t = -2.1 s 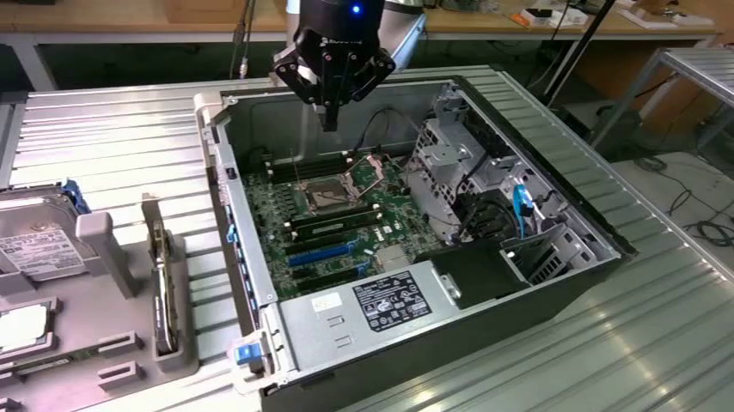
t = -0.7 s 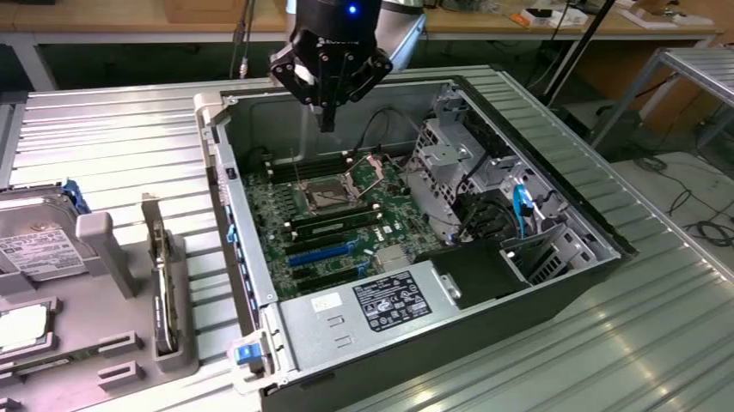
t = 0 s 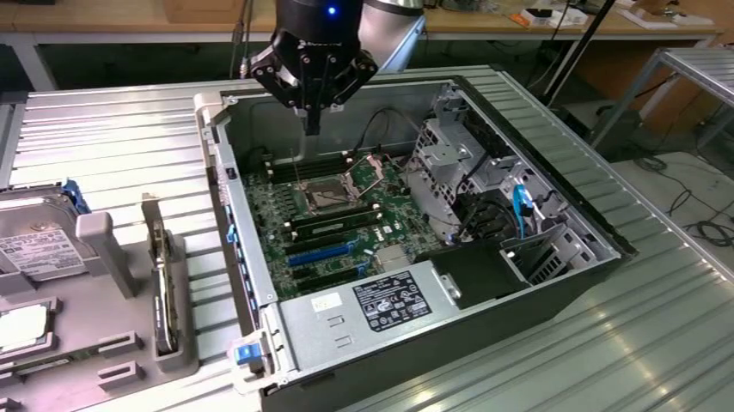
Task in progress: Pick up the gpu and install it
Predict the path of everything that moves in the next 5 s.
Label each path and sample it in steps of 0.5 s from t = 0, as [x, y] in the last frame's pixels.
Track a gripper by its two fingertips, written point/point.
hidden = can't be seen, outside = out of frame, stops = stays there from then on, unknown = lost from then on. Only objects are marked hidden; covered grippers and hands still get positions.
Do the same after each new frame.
gripper: [312, 128]/[311, 128] [304, 130]/[304, 130] [297, 131]/[297, 131] [291, 132]/[291, 132] [285, 134]/[285, 134] [277, 135]/[276, 135] [264, 138]/[263, 138] [259, 140]/[258, 140] [250, 142]/[250, 142] [240, 144]/[239, 144] [234, 145]/[233, 145]

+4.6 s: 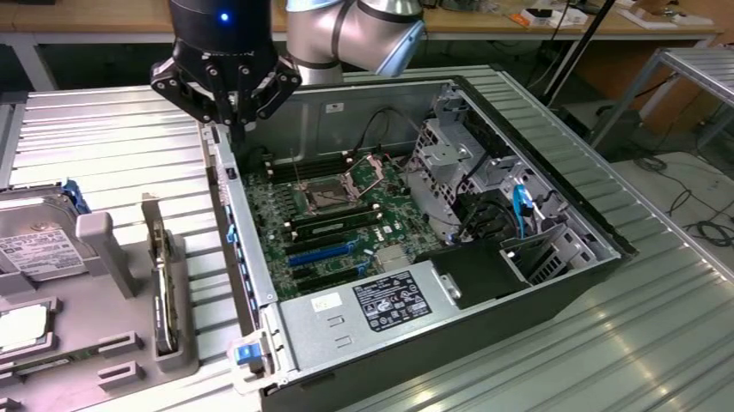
gripper: [239, 144]/[238, 144] [233, 145]/[232, 145] [226, 147]/[225, 147] [222, 150]/[221, 150] [220, 155]/[219, 155] [217, 160]/[216, 160] [214, 165]/[214, 165] [211, 171]/[210, 171] [208, 176]/[207, 176] [201, 182]/[201, 182] [191, 187]/[190, 187]

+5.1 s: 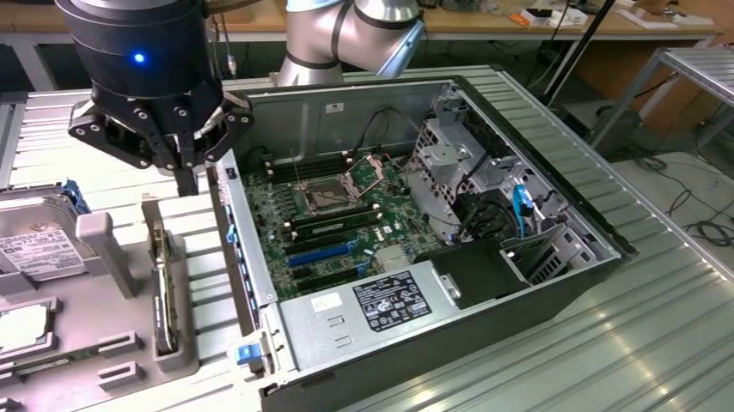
gripper: [187, 188]/[187, 188] [171, 192]/[171, 192] [159, 196]/[158, 196] [140, 202]/[139, 202] [128, 206]/[127, 206] [121, 207]/[121, 207] [121, 207]/[121, 208] [122, 208]/[121, 208] [122, 209]/[121, 209] [138, 206]/[105, 211] [146, 204]/[95, 211]

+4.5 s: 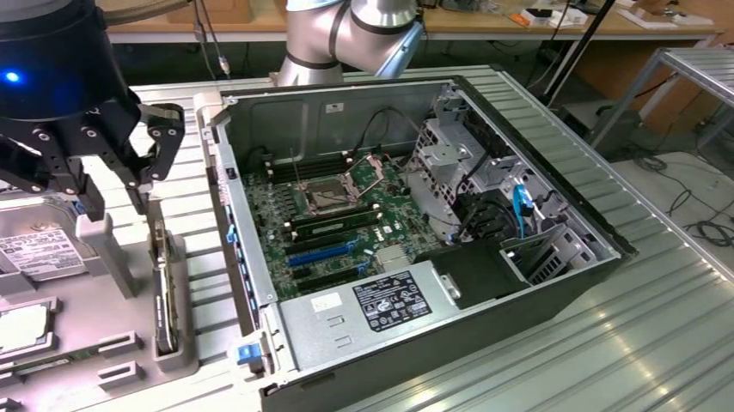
gripper: [138, 206]/[105, 211] [146, 204]/[95, 211] [147, 206]/[96, 213] [149, 211]/[99, 218] [150, 214]/[101, 221] [151, 217]/[102, 224] [152, 220]/[104, 226] [153, 222]/[105, 229] [154, 225]/[107, 232] stops

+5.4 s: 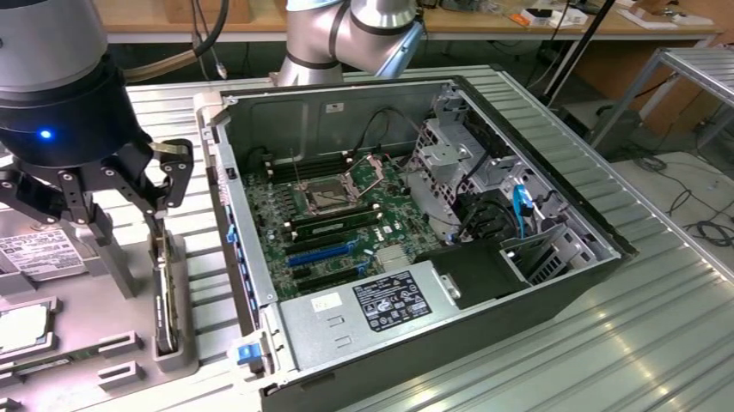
gripper: [156, 229]/[109, 236] [156, 229]/[109, 236] [156, 229]/[109, 236] [156, 229]/[109, 236] [157, 231]/[110, 239] [159, 236]/[113, 243] [161, 242]/[116, 249] [163, 246]/[118, 253] [164, 249]/[121, 257] [165, 252]/[122, 260] [167, 258]/[125, 266]

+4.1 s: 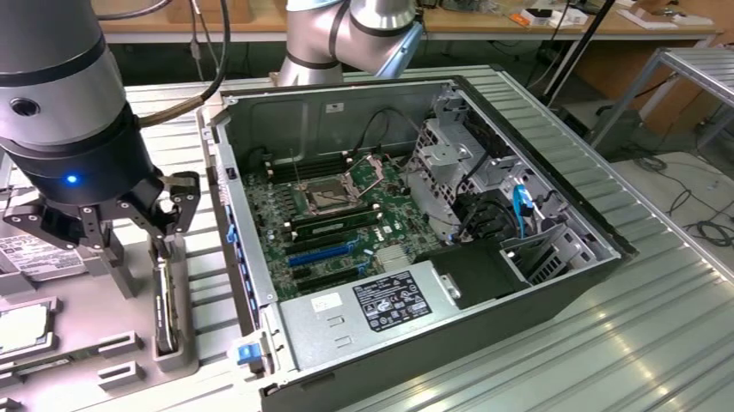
gripper: [164, 250]/[121, 257] [166, 253]/[123, 261] [168, 260]/[125, 267] [169, 267]/[127, 274] [171, 271]/[129, 279] [172, 275]/[131, 283] [174, 280]/[134, 288] [176, 286]/[137, 294] [179, 290]/[141, 298] stops

